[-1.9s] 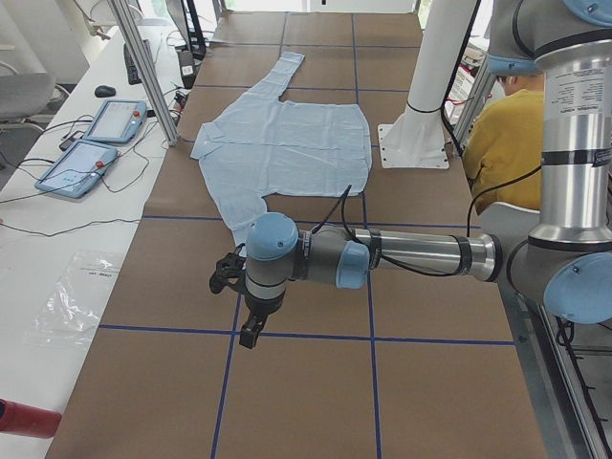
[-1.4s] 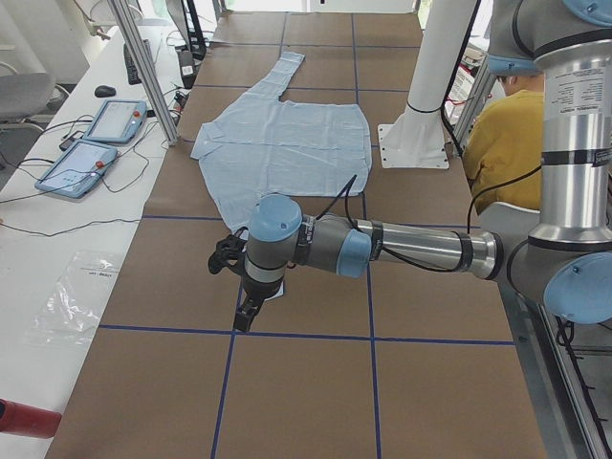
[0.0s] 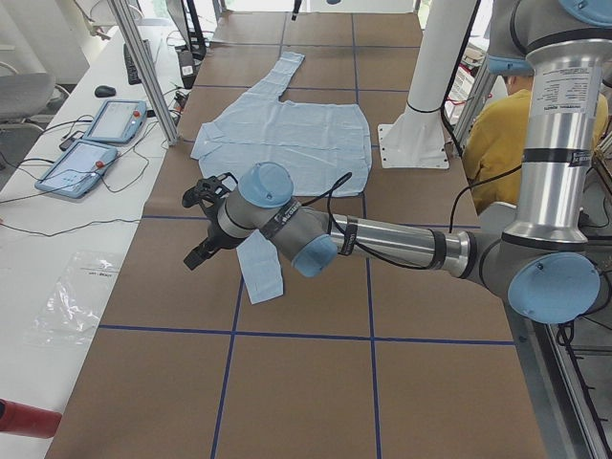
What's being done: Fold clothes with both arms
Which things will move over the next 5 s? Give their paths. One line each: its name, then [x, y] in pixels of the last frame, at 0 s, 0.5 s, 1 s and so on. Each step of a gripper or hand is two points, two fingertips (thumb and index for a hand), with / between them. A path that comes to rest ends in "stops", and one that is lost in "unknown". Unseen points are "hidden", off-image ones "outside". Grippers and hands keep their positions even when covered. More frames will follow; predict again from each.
robot's right gripper: [293, 22]/[294, 16] [289, 44]/[292, 37] [291, 52]/[293, 45] [289, 56]/[291, 50] [290, 57]/[291, 53] [288, 54]/[288, 54] [272, 43]/[272, 42] [257, 61]/[257, 61] [244, 95]/[244, 95] [244, 127]/[244, 127] [249, 141]/[250, 140]

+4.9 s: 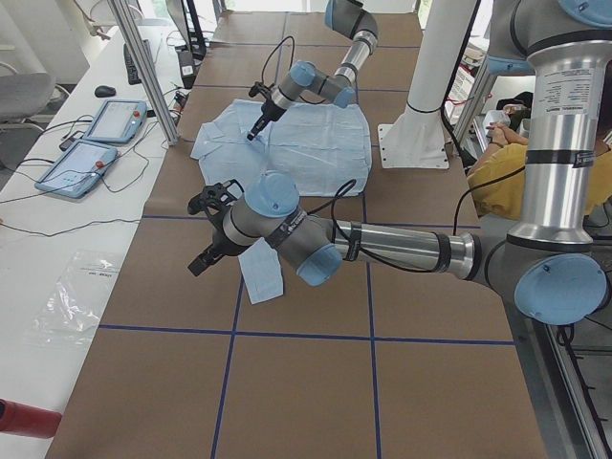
robot's left gripper: [197, 269]/[225, 248] [197, 272]/[225, 250] [211, 267]/[235, 245] [244, 280]/[260, 255] [262, 288]/[273, 264] [272, 294]/[278, 275] [276, 294]/[282, 275] [277, 294]/[283, 275] [277, 294]/[283, 277] stops
robot's right gripper: [249, 139]/[249, 138] [246, 143]/[251, 137] [233, 109]/[242, 99] [244, 49]/[248, 40] [263, 21]/[264, 12] [270, 17]/[271, 8] stops

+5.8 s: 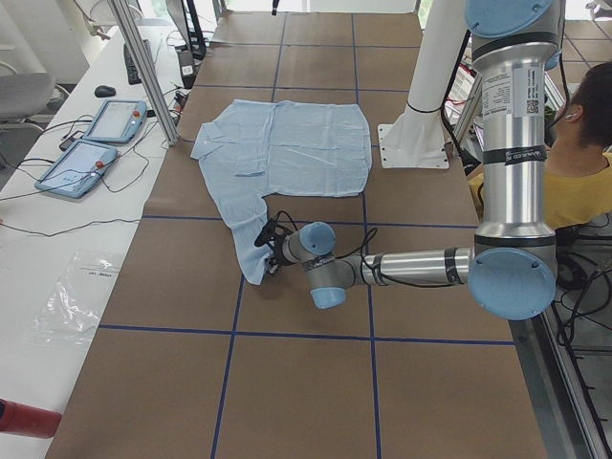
light blue shirt: [276, 163] [278, 158] [279, 153] [281, 151] stops
robot's left gripper: [269, 260]/[270, 260] [245, 197]/[245, 197] [244, 139]/[244, 139] [267, 113]/[267, 113] [281, 118]/[281, 118] [284, 116]/[284, 115] [285, 120]/[292, 108] [275, 132]/[287, 117] [255, 150]/[272, 137] [246, 164]/[265, 151] [246, 166]/[265, 153]
robot's right gripper: [274, 17]/[275, 9] [274, 17]/[275, 9] [274, 17]/[276, 9] [274, 17]/[276, 9] [274, 17]/[276, 9] [274, 18]/[276, 10] [272, 21]/[275, 14] [278, 47]/[282, 41] [272, 86]/[276, 76] [255, 117]/[257, 102] [257, 132]/[257, 115]

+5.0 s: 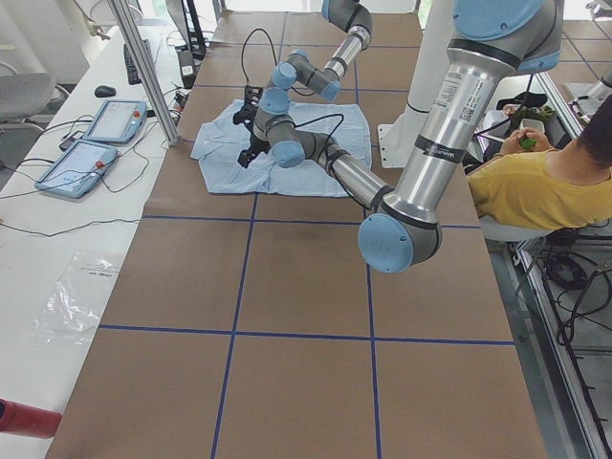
human hand on the left: [519, 141]/[519, 131] [518, 142]/[519, 132] [516, 142]/[517, 133] [513, 142]/[512, 132] [510, 142]/[509, 132] [509, 142]/[509, 133] [507, 142]/[506, 132] [505, 141]/[502, 130] stops
human hand on the right: [526, 137]/[524, 129] [525, 138]/[523, 130] [523, 138]/[521, 131] [521, 137]/[519, 130] [519, 137]/[517, 129] [517, 138]/[515, 130] [515, 137]/[513, 130] [513, 137]/[512, 129] stops
robot's left gripper: [246, 166]/[265, 153] [246, 167]/[265, 154] [246, 167]/[265, 154] [249, 165]/[266, 150] [280, 169]/[291, 150] [324, 181]/[329, 161] [348, 194]/[350, 175] [354, 196]/[354, 188] [355, 196]/[356, 188] [356, 194]/[356, 190] [356, 191]/[356, 191]
robot's right gripper: [257, 132]/[257, 115] [265, 130]/[262, 112] [257, 109]/[251, 91] [258, 80]/[254, 64] [292, 72]/[294, 61] [325, 82]/[328, 72] [340, 89]/[343, 79] [342, 90]/[345, 80] stops

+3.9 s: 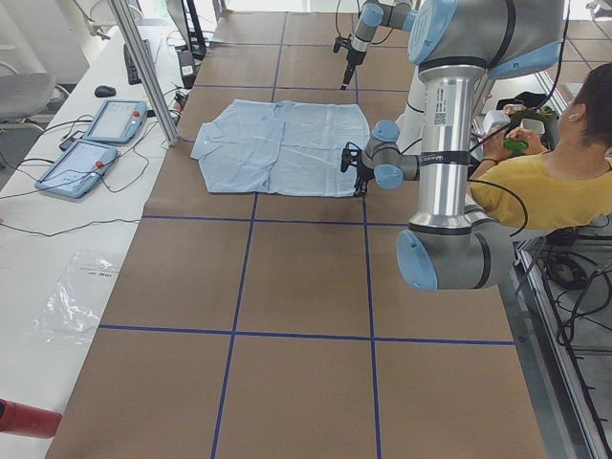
light blue shirt: [283, 148] [283, 148] [283, 148] [283, 148] [283, 148] [283, 148] [283, 148] [283, 148] [283, 148] [287, 146] [297, 142]
robot's left gripper: [355, 196]/[356, 188] [356, 195]/[356, 190] [356, 192]/[356, 191] [356, 189]/[356, 188] [352, 185]/[352, 185] [350, 183]/[350, 183] [350, 182]/[350, 182] [350, 182]/[350, 182] [350, 182]/[350, 182] [352, 176]/[352, 175] [374, 145]/[374, 145]
robot's right gripper: [343, 90]/[345, 80] [343, 91]/[346, 81] [344, 91]/[347, 81] [348, 96]/[351, 86] [353, 102]/[355, 95] [356, 105]/[357, 101] [357, 109]/[358, 105] [357, 111]/[358, 107] [357, 109]/[357, 109] [357, 105]/[357, 105] [372, 77]/[372, 77]

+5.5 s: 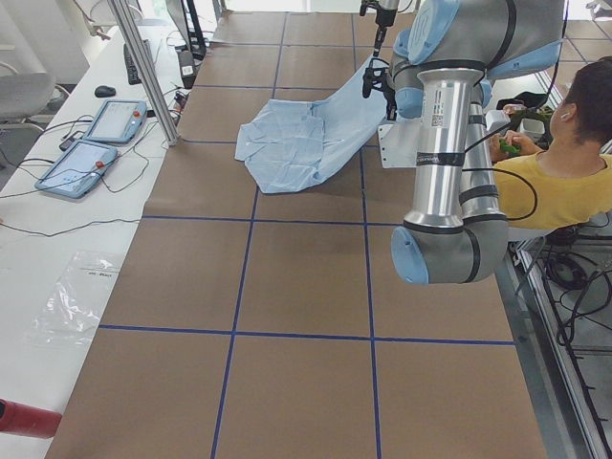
light blue shirt: [308, 137] [300, 139] [291, 142] [285, 144] [285, 144] [285, 144] [285, 144] [285, 144] [284, 145] [281, 149] [278, 153]
human hand on the left: [503, 148]/[497, 136] [505, 148]/[500, 136] [507, 147]/[503, 137] [509, 146]/[505, 138] [511, 145]/[508, 137] [512, 144]/[510, 136] [511, 144]/[509, 136] [509, 144]/[507, 137] stops
human hand on the right: [508, 141]/[507, 133] [509, 139]/[507, 131] [511, 136]/[508, 128] [512, 134]/[508, 126] [514, 132]/[509, 124] [517, 130]/[510, 122] [516, 130]/[511, 123] [514, 132]/[511, 124] [512, 134]/[512, 126] stops
robot's left gripper: [386, 118]/[386, 118] [332, 120]/[332, 120] [280, 125]/[280, 124] [257, 156]/[257, 156] [250, 178]/[250, 178] [254, 173]/[256, 168] [280, 181]/[288, 162] [306, 189]/[312, 170] [314, 188]/[318, 174] [317, 183]/[319, 179] [297, 188]/[297, 188]
robot's right gripper: [374, 57]/[374, 57] [337, 49]/[337, 49] [294, 56]/[294, 56] [269, 82]/[269, 82] [266, 93]/[266, 93] [264, 96]/[269, 90] [268, 90]/[275, 81] stops

